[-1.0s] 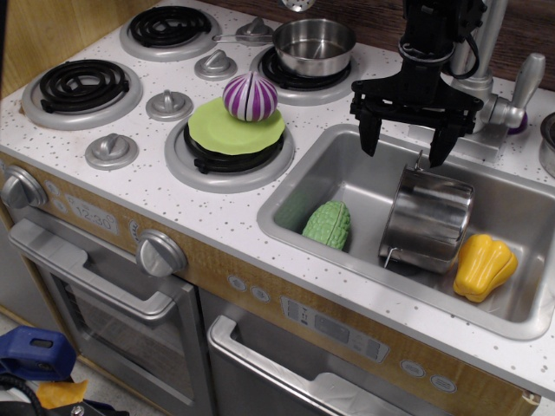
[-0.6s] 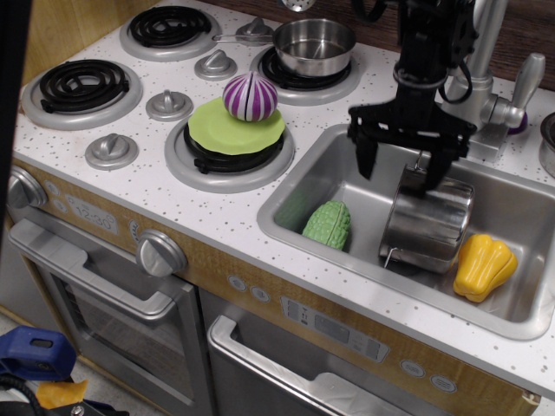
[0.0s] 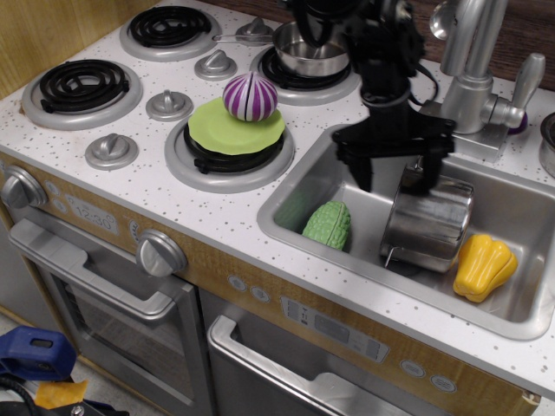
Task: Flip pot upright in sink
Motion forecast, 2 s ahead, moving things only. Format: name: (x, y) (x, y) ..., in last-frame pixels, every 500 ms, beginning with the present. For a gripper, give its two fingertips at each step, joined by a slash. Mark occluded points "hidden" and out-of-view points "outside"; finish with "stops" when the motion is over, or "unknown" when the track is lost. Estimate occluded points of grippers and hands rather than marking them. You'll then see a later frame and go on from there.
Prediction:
steel two-handled pot: (428, 218) (431, 221) (437, 225) (414, 219) (402, 209)
yellow toy bell pepper: (484, 266) (488, 268) (495, 269) (500, 267) (500, 266)
black robot gripper: (366, 191)/(428, 189) (396, 208)/(461, 201) (412, 216)/(471, 202) (440, 211)/(465, 208) (442, 206)/(460, 207)

